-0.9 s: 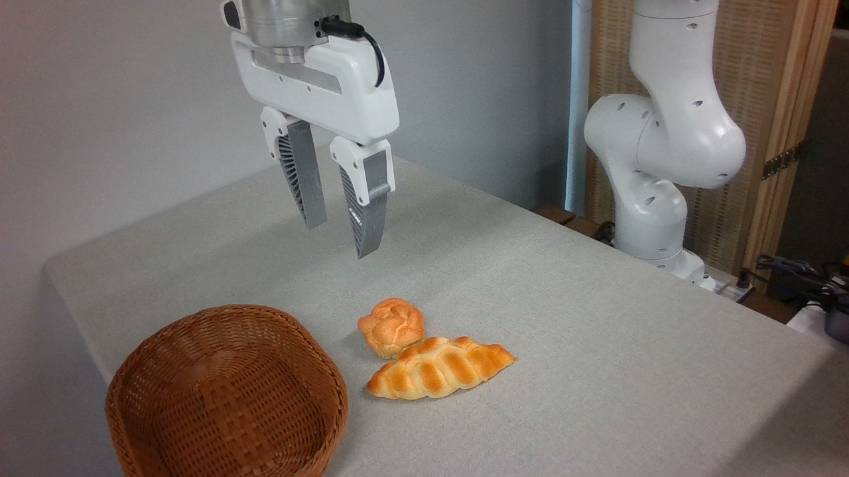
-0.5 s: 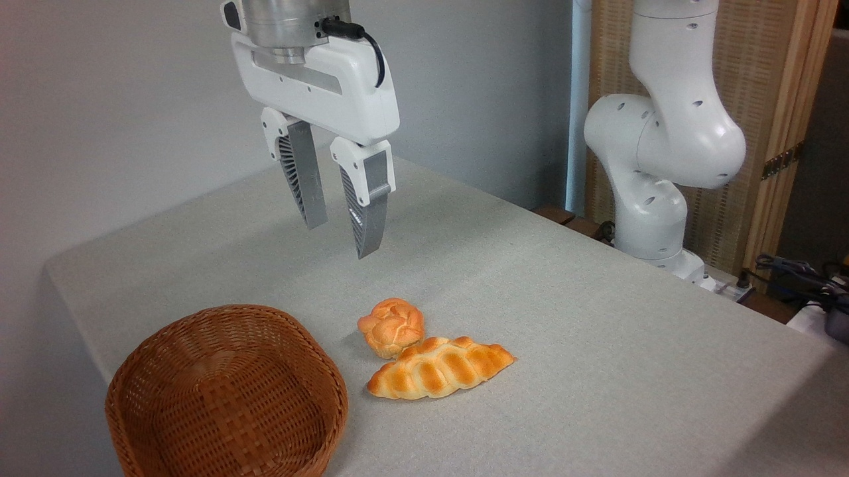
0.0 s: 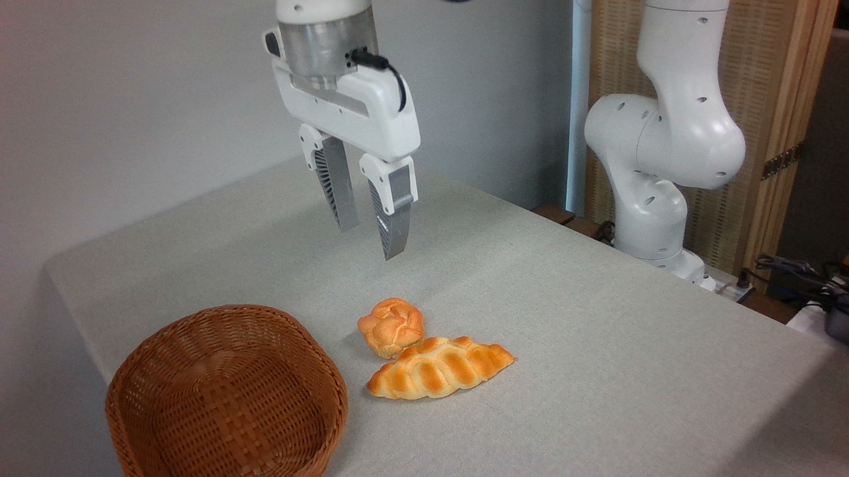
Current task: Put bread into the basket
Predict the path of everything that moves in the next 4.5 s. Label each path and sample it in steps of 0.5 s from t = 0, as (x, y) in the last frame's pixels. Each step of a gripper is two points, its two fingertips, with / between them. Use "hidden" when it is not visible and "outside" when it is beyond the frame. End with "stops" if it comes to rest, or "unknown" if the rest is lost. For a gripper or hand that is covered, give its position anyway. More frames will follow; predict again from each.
round knotted bread roll: (391, 327) (391, 327) (391, 327) (377, 326) (312, 327) (247, 327) (239, 350) (231, 373) stops
robot gripper: (349, 228)/(395, 256) (366, 290)/(403, 319) (373, 317)/(400, 340) (363, 320)/(382, 337) (301, 318)/(314, 334) (239, 317)/(247, 331) (228, 302)/(249, 324) (217, 288)/(250, 317) (297, 242)/(339, 272) (320, 237)/(367, 265)

